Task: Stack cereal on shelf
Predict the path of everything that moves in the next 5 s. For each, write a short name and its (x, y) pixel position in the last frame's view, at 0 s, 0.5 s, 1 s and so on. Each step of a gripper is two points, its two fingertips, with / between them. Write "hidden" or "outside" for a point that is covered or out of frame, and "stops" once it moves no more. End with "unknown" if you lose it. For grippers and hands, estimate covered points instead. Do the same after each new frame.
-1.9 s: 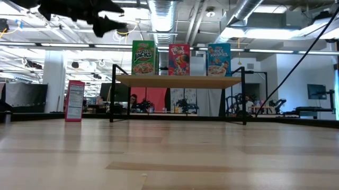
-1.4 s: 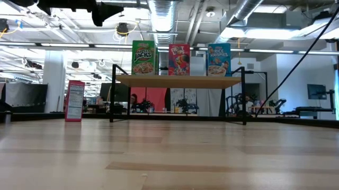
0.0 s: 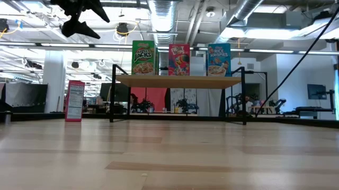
robot's left gripper: (101, 37)/(109, 22) (78, 53)/(95, 46) (77, 63)/(96, 59) (76, 72)/(95, 70) (67, 79)/(88, 80) (69, 84)/(90, 84) (70, 84)/(91, 84) (69, 84)/(89, 84) (72, 84)/(85, 84) (74, 85)/(85, 85) (69, 80)/(79, 79)

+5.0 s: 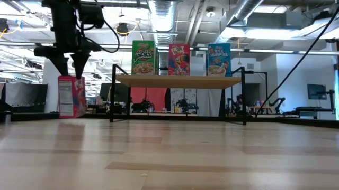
red Froot Loops cereal box: (73, 97) (73, 86) (90, 72) (114, 53) (124, 42) (127, 42) (123, 54) (119, 67) (119, 75) (118, 84) (117, 91)
robot's left gripper: (69, 80)/(79, 79) (68, 71)/(77, 67) (76, 60)/(83, 52) (104, 40)/(108, 28) (109, 30)/(111, 17) (119, 24)/(118, 8) (123, 27)/(121, 14) (120, 45)/(118, 35) (113, 53)/(111, 44) (115, 58)/(111, 49) (122, 64)/(118, 56)
robot's right gripper: outside outside outside outside outside outside outside outside outside/(178, 1) (177, 10)/(174, 27) (162, 23)/(162, 36)

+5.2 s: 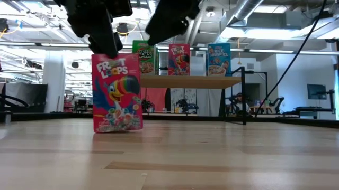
robot's left gripper: (122, 66)/(117, 58) (119, 66)/(114, 57) (121, 67)/(115, 56) (120, 68)/(112, 47) (112, 50)/(102, 25) (110, 35)/(100, 7) (110, 39)/(100, 13) (110, 39)/(100, 14) (108, 45)/(100, 23) (110, 46)/(105, 26) (110, 46)/(104, 26)
robot's right gripper: (154, 31)/(155, 43) (147, 42)/(150, 52) (143, 40)/(146, 50) (135, 30)/(139, 43) (134, 26)/(138, 41) (129, 22)/(134, 37) (129, 19)/(134, 36) (122, 35)/(129, 49) (120, 40)/(125, 52) (124, 42)/(129, 55) (124, 39)/(129, 52)

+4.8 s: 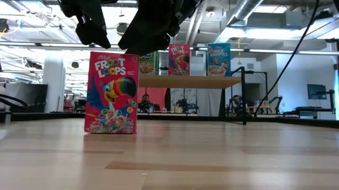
robot's right gripper: (124, 42)/(129, 55) (124, 43)/(129, 56) (124, 47)/(129, 60) (119, 36)/(124, 50) (124, 41)/(128, 54) (121, 41)/(126, 53) (120, 37)/(128, 56) (123, 43)/(131, 62) (124, 49)/(133, 65) (127, 53)/(133, 66) (127, 54)/(132, 64)

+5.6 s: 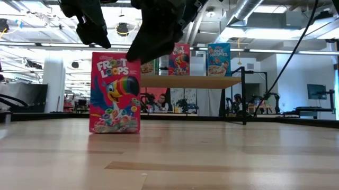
red Froot Loops cereal box: (115, 92) (135, 69) (155, 46) (175, 23) (178, 43) (179, 51) (183, 54) (188, 56) stops
robot's right gripper: (131, 55)/(135, 63) (152, 45)/(153, 53) (175, 33)/(173, 41) (183, 3)/(183, 10) (184, 28)/(184, 33) (183, 34)/(184, 39) (183, 35)/(185, 41) (183, 36)/(185, 41) (185, 36)/(187, 41) (186, 35)/(188, 40) (193, 27)/(195, 33)

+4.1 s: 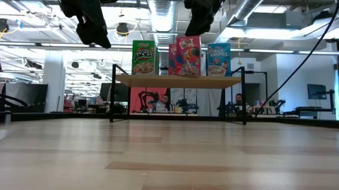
red Froot Loops cereal box: (188, 56) (188, 56) (188, 56) (187, 56) (184, 56) (183, 56) (179, 57) (173, 57) stops
robot's right gripper: (185, 36)/(187, 41) (186, 35)/(188, 40) (197, 25)/(199, 32) (202, 42)/(204, 47) (192, 41)/(195, 47) (197, 42)/(201, 47) (192, 47)/(196, 53) (190, 48)/(194, 55) (178, 23)/(181, 32) (168, 28)/(170, 33) (171, 35)/(173, 40)

